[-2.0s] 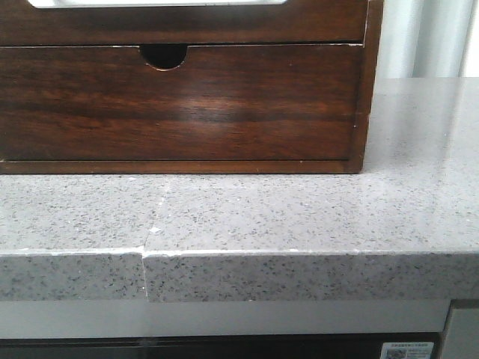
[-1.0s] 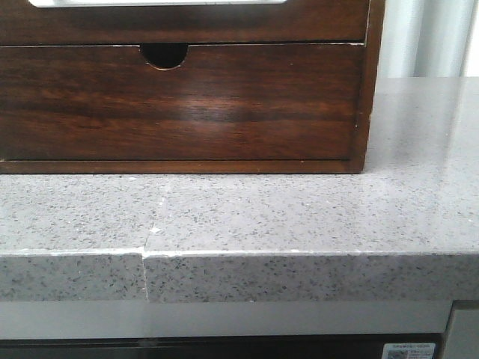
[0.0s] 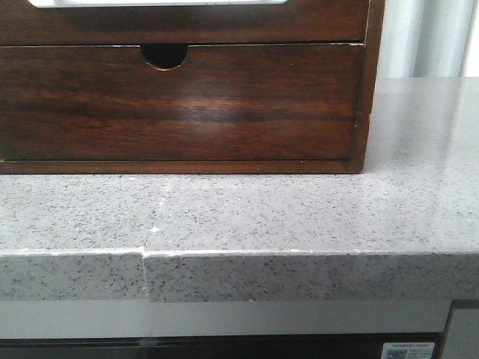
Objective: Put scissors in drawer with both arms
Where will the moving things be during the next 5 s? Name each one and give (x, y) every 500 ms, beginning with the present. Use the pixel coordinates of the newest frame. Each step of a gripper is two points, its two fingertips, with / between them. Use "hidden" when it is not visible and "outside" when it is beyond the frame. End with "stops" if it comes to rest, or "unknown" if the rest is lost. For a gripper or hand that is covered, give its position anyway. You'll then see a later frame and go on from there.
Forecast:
wooden drawer with white handle: (182, 21) (182, 21) (182, 21) (182, 21) (182, 21) (182, 21) (182, 20) (189, 22) (212, 29) (223, 36) (224, 40)
left gripper: outside outside outside outside outside (94, 34)/(88, 26) (89, 18)/(85, 11) (82, 5)/(79, 0) outside outside outside

